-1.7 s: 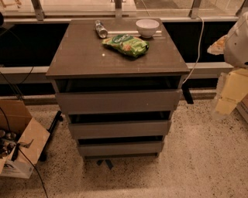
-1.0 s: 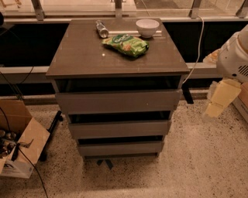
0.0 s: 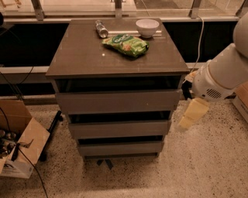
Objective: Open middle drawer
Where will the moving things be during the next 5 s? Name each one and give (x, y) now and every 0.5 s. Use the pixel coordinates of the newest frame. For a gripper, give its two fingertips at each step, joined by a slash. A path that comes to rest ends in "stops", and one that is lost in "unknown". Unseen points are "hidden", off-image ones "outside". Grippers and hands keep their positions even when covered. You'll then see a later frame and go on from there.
robot gripper: (179, 130)/(186, 78) (169, 130)/(181, 85) (163, 132)/(176, 90) (158, 135)/(172, 96) (153, 141)/(165, 107) (152, 143)/(165, 114) (151, 143)/(164, 116) (148, 144)/(160, 117) (143, 144)/(154, 117) (140, 139)/(150, 118) (138, 134)/(146, 118)

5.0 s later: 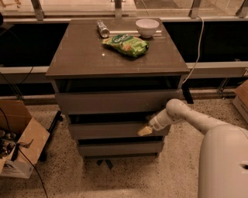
grey drawer: (120, 125) (120, 126) (120, 127) (120, 128) (120, 128) (120, 127) (120, 126) (120, 126) (120, 126) (120, 130) (120, 133)
robot gripper: (138, 134)/(146, 118) (139, 133)/(145, 120) (141, 131)/(144, 122) (141, 131)/(143, 123) (140, 131)/(143, 123) (140, 141)/(144, 119) (140, 146)/(143, 119) (140, 146)/(142, 120) (140, 143)/(142, 121) (141, 138)/(141, 127) (141, 141)/(141, 132)

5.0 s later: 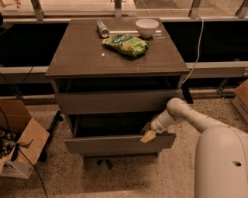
grey drawer: (120, 133) (120, 134) (120, 134) (120, 134) (120, 134) (120, 134) (120, 134) (120, 134) (120, 134) (120, 138) (120, 141)
robot gripper: (141, 141)/(141, 132) (148, 137)/(148, 133) (151, 148)/(159, 133) (147, 157)/(158, 130) (147, 157)/(152, 126) (149, 155)/(146, 123) (152, 156)/(147, 125) (150, 158)/(147, 127) (147, 160)/(146, 129) (148, 160)/(147, 137) (148, 161)/(148, 146)

